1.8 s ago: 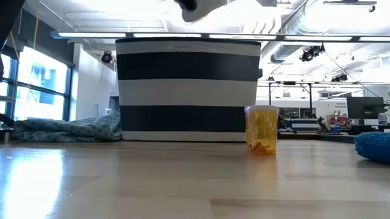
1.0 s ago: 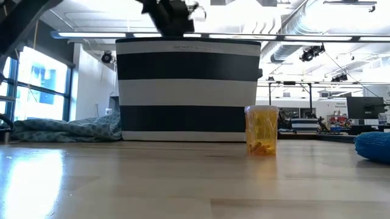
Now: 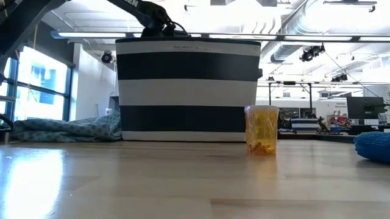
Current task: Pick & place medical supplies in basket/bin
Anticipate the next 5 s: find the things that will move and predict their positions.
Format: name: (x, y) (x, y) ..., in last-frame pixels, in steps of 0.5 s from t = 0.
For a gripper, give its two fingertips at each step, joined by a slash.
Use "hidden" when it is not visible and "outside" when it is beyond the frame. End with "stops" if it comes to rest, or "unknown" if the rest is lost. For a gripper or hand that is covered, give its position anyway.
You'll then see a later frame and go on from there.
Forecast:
blue bandage roll: (383, 148) (383, 148) (383, 148) (383, 148) (383, 148) (383, 148) (383, 148) (383, 148) (383, 148) (381, 147) (373, 146)
robot's left gripper: (173, 95)/(173, 93) (175, 96)/(174, 93) (180, 84)/(179, 79) (181, 46)/(183, 40) (173, 12)/(175, 3) outside outside outside outside outside outside
robot's right gripper: outside outside outside (296, 1)/(306, 11) (299, 1)/(309, 12) outside outside/(339, 4) (315, 49)/(342, 54) (366, 92)/outside outside (376, 140)/outside

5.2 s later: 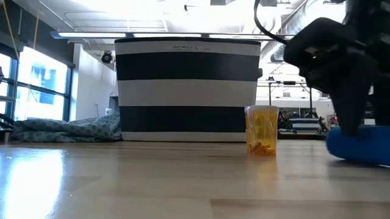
blue bandage roll: (369, 146) (363, 148) (357, 149) (353, 150) (351, 151) (347, 151) (347, 151) (339, 149) (350, 143) (303, 32) hidden
robot's right gripper: (351, 133)/(384, 145) (333, 132)/(367, 143) (334, 132)/(353, 139) (325, 132)/(347, 142) (311, 132)/(334, 145) (329, 125)/(355, 143) (325, 139)/(356, 155) (302, 131)/(327, 146) (338, 132)/(344, 137) (289, 28)/(292, 35) outside

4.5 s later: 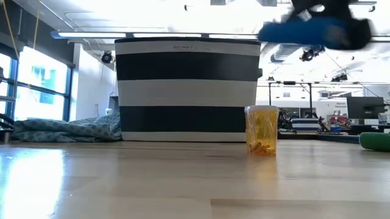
robot's right gripper: (289, 28)/(292, 35) outside (182, 30)/(183, 33) (175, 80)/(176, 83) (173, 92)/(175, 94) (178, 92)/(182, 97) (184, 66)/(189, 74) (202, 13)/(207, 24) (218, 2)/(220, 16) (251, 69)/(249, 83) (264, 92)/(260, 106)

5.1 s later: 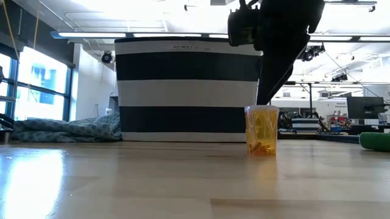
orange pill bottle: (261, 131) (261, 131) (261, 131) (261, 131) (261, 131) (261, 131) (243, 96) (207, 32) hidden hidden hidden
robot's right gripper: (264, 92)/(260, 106) (251, 96)/(250, 103) (249, 101)/(250, 110) (258, 115)/(260, 125) (253, 113)/(256, 123) (257, 114)/(259, 123) (249, 95)/(252, 107) outside/(199, 3) (202, 36)/(211, 40) (206, 72)/(215, 75) (214, 76)/(223, 79)

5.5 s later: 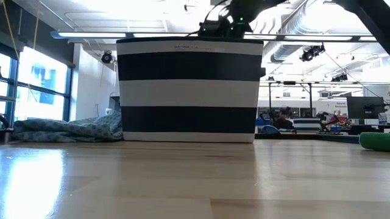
black and white striped basket: (190, 89) (188, 89) (186, 89) (185, 89) stops
robot's right gripper: (214, 95)/(221, 97) (214, 109)/(222, 111) (212, 114)/(219, 115) (211, 117)/(218, 118) (209, 116)/(217, 117) (207, 111)/(216, 113) (206, 106)/(215, 108) (207, 92)/(216, 95) (204, 61)/(214, 66) (227, 35)/(236, 42) (272, 29)/(282, 41)

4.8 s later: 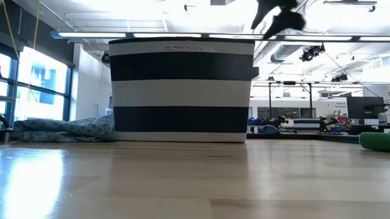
robot's right gripper: (250, 29)/(260, 39) (302, 49)/(313, 60) (350, 99)/(364, 106) (363, 118)/(377, 122) (365, 139)/(379, 137) (357, 148)/(371, 146) (344, 147)/(357, 146) (366, 155)/(374, 154) (360, 151)/(366, 152) (328, 114)/(331, 118) (338, 119)/(336, 123)

